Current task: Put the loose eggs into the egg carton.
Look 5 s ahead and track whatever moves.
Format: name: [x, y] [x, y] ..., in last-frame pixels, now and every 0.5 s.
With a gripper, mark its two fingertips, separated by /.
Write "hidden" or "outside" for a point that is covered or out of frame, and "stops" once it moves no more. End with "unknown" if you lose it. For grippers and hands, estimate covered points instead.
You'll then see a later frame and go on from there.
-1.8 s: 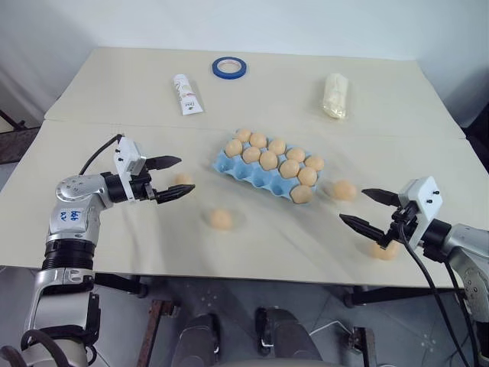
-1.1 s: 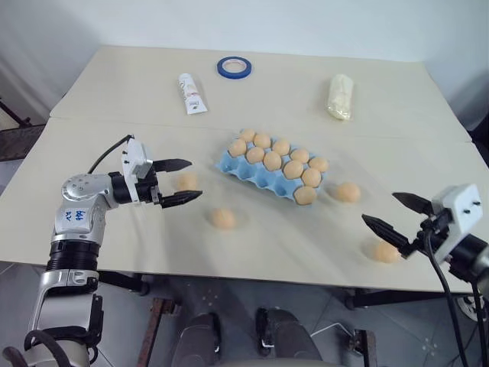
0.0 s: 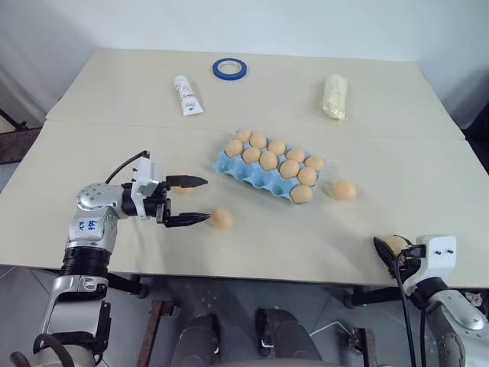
brown egg: [396, 246] [354, 224] [312, 201] [279, 184] [279, 184] [279, 184] [279, 184] [279, 184] hidden hidden [276, 184]
brown egg: [344, 190] [344, 190] [344, 190] [344, 190] [344, 190] [344, 190] [342, 190] [342, 176] [296, 171] [258, 169] [255, 175]
left gripper: [209, 182]/[211, 216] [203, 180]/[207, 214] [197, 179]/[202, 213] [192, 177]/[199, 212] [191, 176]/[198, 210] [190, 174]/[198, 209] [189, 173]/[198, 207] [189, 172]/[197, 206] [185, 173]/[195, 207] stops
right gripper: [393, 235]/[374, 238] [357, 207]/[334, 215] [320, 180]/[294, 192] [295, 155]/[267, 174] [315, 162]/[287, 178] [336, 169]/[307, 182] [349, 177]/[319, 187] [342, 165]/[325, 172] [295, 160]/[280, 169] [257, 155]/[241, 168] [268, 154]/[247, 176]

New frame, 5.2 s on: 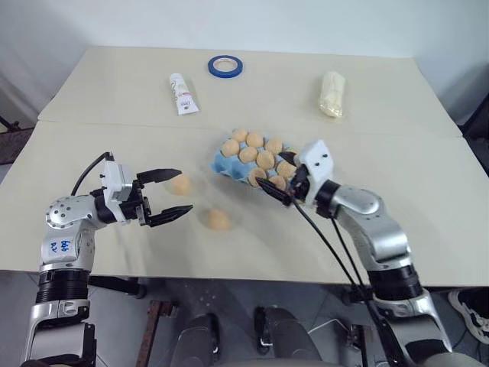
brown egg: [219, 220] [217, 220] [222, 221] [222, 221] [221, 219] [233, 191] [242, 158] [243, 167] stops
left gripper: [183, 172]/[193, 206] [150, 187]/[166, 217] [159, 190]/[176, 223] [215, 184]/[234, 215] [224, 198]/[238, 223] [238, 177]/[252, 195] [244, 143]/[261, 156] [241, 141]/[264, 162] [201, 181]/[219, 209] [144, 186]/[166, 209] [158, 165]/[180, 185]
right gripper: [278, 154]/[255, 178] [329, 192]/[316, 223] [332, 193]/[320, 227] [328, 193]/[315, 225] [325, 193]/[311, 224] [326, 192]/[311, 222] [328, 191]/[312, 222] [329, 196]/[313, 225] [329, 196]/[313, 225] [327, 196]/[311, 227] [324, 194]/[309, 225]

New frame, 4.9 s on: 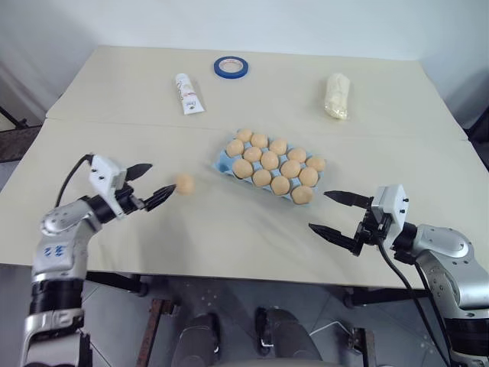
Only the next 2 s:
brown egg: [186, 183] [186, 183] [202, 166] [219, 148] [225, 161]
left gripper: [153, 164]/[176, 185] [176, 167]/[196, 185] [196, 155]/[212, 171] [216, 142]/[228, 156] [221, 142]/[236, 163]

